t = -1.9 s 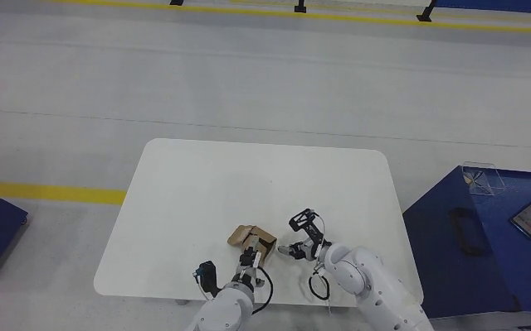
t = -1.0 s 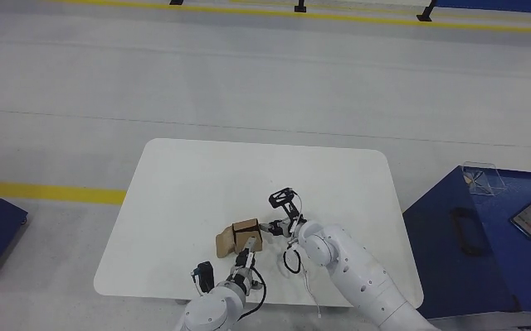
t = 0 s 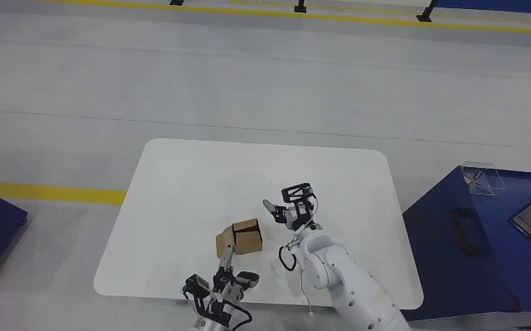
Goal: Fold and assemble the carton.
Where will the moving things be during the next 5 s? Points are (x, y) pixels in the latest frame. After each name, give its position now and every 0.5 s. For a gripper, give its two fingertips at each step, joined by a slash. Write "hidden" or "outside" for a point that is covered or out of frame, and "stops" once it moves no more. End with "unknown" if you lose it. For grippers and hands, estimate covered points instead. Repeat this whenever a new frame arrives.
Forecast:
small brown cardboard carton: (242, 237) (242, 237) (241, 237) (240, 237) (235, 235) (235, 234) (238, 236) (241, 238) (249, 238) (253, 237) (254, 237)
robot's left gripper: (251, 269)/(227, 245) (238, 261)/(209, 248) (231, 253)/(206, 239) (226, 250)/(199, 239) (210, 241)/(179, 235) (224, 234)/(194, 234) (220, 244)/(191, 232) (221, 240)/(192, 226) (226, 239)/(197, 225) (247, 247)/(220, 234) (223, 242)/(190, 235)
robot's right gripper: (262, 202)/(303, 191) (245, 221)/(283, 199) (242, 224)/(279, 202) (241, 228)/(277, 204) (240, 228)/(276, 204) (243, 219)/(280, 198) (237, 223)/(274, 201) (237, 228)/(273, 204) (240, 220)/(277, 198) (272, 208)/(311, 194) (277, 241)/(311, 218)

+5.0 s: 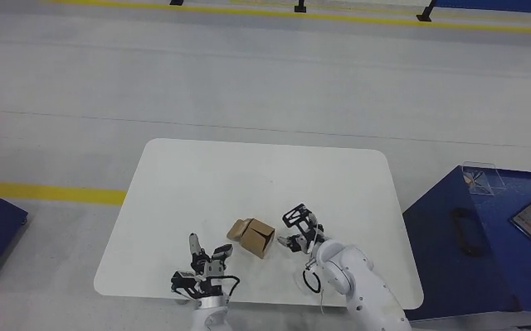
small brown cardboard carton: (254, 237) (242, 231) (242, 231) (242, 231) (242, 232) (241, 231) (242, 230) (255, 231) (263, 231) stops
robot's left gripper: (223, 242)/(190, 235) (229, 249)/(198, 239) (228, 249)/(203, 238) (228, 247)/(209, 233) (228, 246)/(209, 230) (220, 241)/(200, 227) (215, 228)/(190, 226) (236, 234)/(216, 225) (246, 242)/(228, 232) (237, 235)/(227, 222) (235, 240)/(251, 220)
robot's right gripper: (277, 241)/(311, 218) (259, 221)/(294, 200) (248, 209)/(286, 188) (242, 219)/(279, 195) (241, 222)/(277, 198) (240, 223)/(275, 198) (240, 223)/(275, 198) (273, 203)/(312, 188) (277, 202)/(317, 189) (278, 204)/(320, 190) (271, 214)/(310, 198)

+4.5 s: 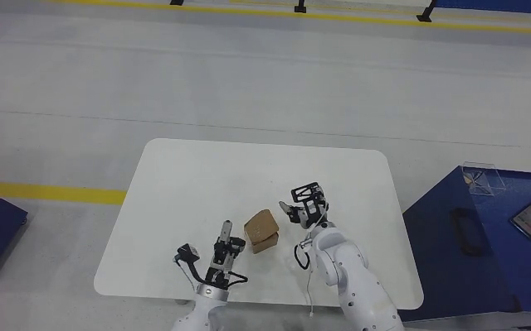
robot's left gripper: (237, 235)/(227, 222) (235, 240)/(251, 220) (246, 239)/(256, 223) (254, 237)/(260, 227) (255, 238)/(261, 228) stops
robot's right gripper: (278, 204)/(320, 190) (271, 214)/(310, 198) (275, 210)/(315, 196) (276, 211)/(315, 194) (272, 215)/(310, 198) (272, 215)/(309, 198) (273, 214)/(310, 198) (278, 209)/(315, 195) (274, 212)/(312, 196) stops

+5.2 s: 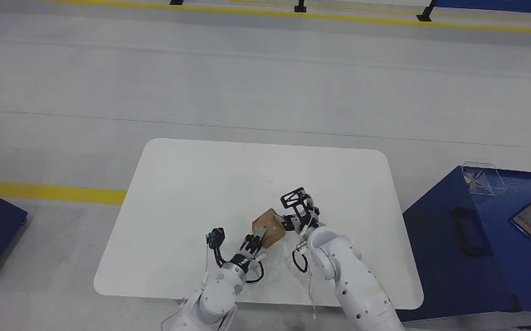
small brown cardboard carton: (269, 228) (265, 230) (260, 232) (258, 233) (257, 234) (260, 234) (258, 239) (254, 244) stops
robot's left gripper: (256, 238)/(265, 226) (246, 230)/(268, 230) (241, 224)/(272, 236) (234, 226)/(268, 258) (235, 229)/(269, 255) (246, 232)/(266, 247) (256, 245)/(266, 241) (214, 244)/(239, 235) (242, 228)/(269, 243) (258, 239)/(258, 239) (258, 237)/(258, 237)
robot's right gripper: (272, 217)/(309, 199) (281, 204)/(320, 192) (264, 209)/(297, 190) (250, 214)/(282, 192) (253, 214)/(285, 193) (263, 202)/(298, 186) (279, 194)/(315, 184) stops

